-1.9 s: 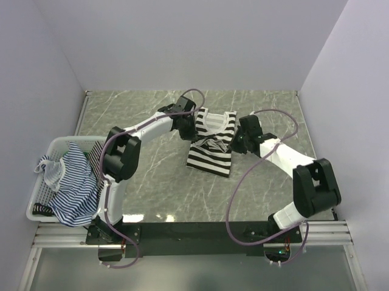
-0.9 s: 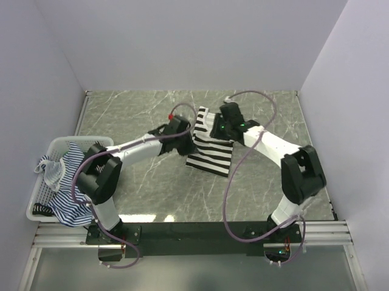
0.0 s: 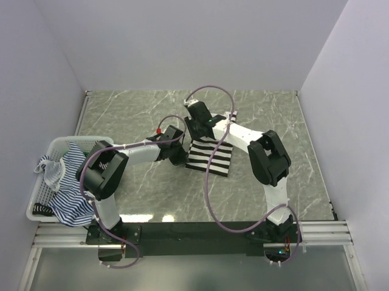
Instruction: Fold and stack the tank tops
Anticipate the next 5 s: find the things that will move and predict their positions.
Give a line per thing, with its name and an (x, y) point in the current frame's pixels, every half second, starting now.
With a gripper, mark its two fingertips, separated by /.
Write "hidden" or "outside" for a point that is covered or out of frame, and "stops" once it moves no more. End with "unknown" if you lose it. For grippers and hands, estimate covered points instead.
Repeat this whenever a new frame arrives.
robot's left gripper: (188, 161)/(188, 161) (187, 161)/(187, 161) (187, 161)/(187, 161) (186, 160)/(186, 160) (186, 160)/(186, 160) (186, 161)/(186, 161) (186, 160)/(186, 160) (205, 149)/(207, 149) (217, 166)/(218, 166) stops
robot's right gripper: (192, 135)/(197, 133) (197, 138)/(201, 136) (197, 134)/(197, 134) (200, 132)/(200, 131) (198, 128)/(202, 127) (214, 124)/(219, 123) (223, 138)/(228, 137) (229, 142)/(235, 142) (228, 142)/(232, 142) (226, 145)/(229, 145) (224, 133)/(226, 134)

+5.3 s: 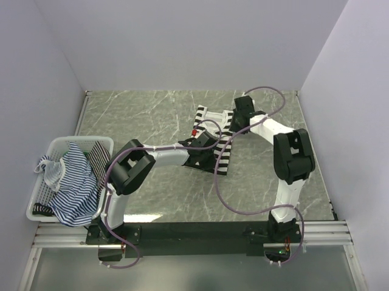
black and white striped tank top: (211, 141) (211, 141) (211, 141) (211, 141) (210, 141) (208, 143) (203, 144) (198, 145) stops
robot's left gripper: (217, 167)/(218, 167) (213, 154)/(217, 152) (194, 156)/(196, 155) (190, 163)/(191, 162) (189, 162)/(189, 161) (182, 161)/(182, 161) (164, 151)/(166, 150) (169, 137)/(174, 134) (153, 129)/(164, 119) (155, 151)/(164, 141) (159, 145)/(165, 139)
robot's right gripper: (231, 130)/(235, 131) (235, 139)/(240, 141) (215, 135)/(219, 136) (192, 128)/(197, 129) (191, 131)/(195, 132) (203, 128)/(207, 129) (215, 141)/(219, 142) (210, 164)/(215, 166) (183, 154)/(189, 153) (167, 170)/(174, 166) (172, 173)/(178, 168)

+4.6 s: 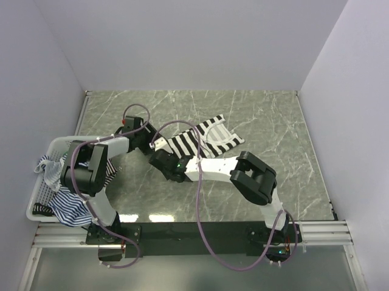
black and white striped tank top: (198, 145) (199, 145) (199, 146) (185, 150) (180, 153) (181, 154) (186, 153) (190, 155) stops
robot's left gripper: (157, 149)/(165, 139) (160, 145)/(164, 139) (163, 142)/(163, 142) (144, 143)/(144, 143) (143, 128)/(143, 128) (173, 121)/(173, 121) (193, 125)/(193, 125) (203, 130)/(204, 130) (198, 119)/(206, 116) (173, 146)/(176, 144) (180, 151)/(184, 150)
robot's right gripper: (169, 171)/(176, 166) (172, 173)/(178, 169) (175, 168)/(175, 168) (155, 172)/(155, 172) (143, 165)/(143, 165) (172, 157)/(172, 157) (195, 161)/(195, 161) (207, 165)/(207, 165) (215, 164)/(219, 166) (200, 161)/(204, 162) (203, 168)/(207, 169)

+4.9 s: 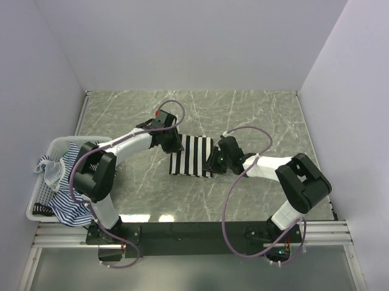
black and white striped tank top: (191, 156) (192, 155) (192, 155) (199, 150) (203, 146) (202, 145) (208, 141) (238, 126) (246, 122) (246, 121) (250, 121)
robot's left gripper: (179, 151)/(183, 149) (189, 159)/(193, 157) (189, 158)/(193, 156) (196, 153)/(200, 151) (189, 138)/(197, 133) (162, 116)/(170, 108) (157, 122)/(165, 115) (157, 126)/(165, 120) (157, 128)/(165, 122) stops
robot's right gripper: (203, 168)/(207, 169) (206, 161)/(211, 162) (211, 152)/(216, 154) (211, 155)/(217, 157) (206, 146)/(213, 148) (194, 141)/(202, 142) (201, 143)/(209, 144) (233, 127)/(240, 130) (264, 113)/(272, 117) (212, 109)/(221, 112) (218, 125)/(225, 129)

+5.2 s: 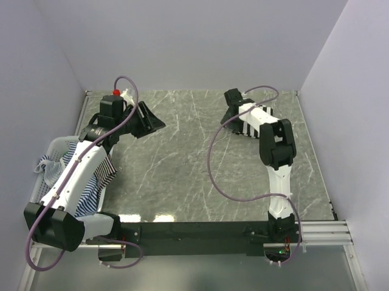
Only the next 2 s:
black and white striped tank top: (253, 121) (264, 111) (270, 106) (273, 103) (274, 102)
robot's right gripper: (226, 127)/(233, 131) (251, 119)/(257, 123) (255, 115)/(260, 119) (257, 108)/(261, 114) (253, 107)/(259, 115)

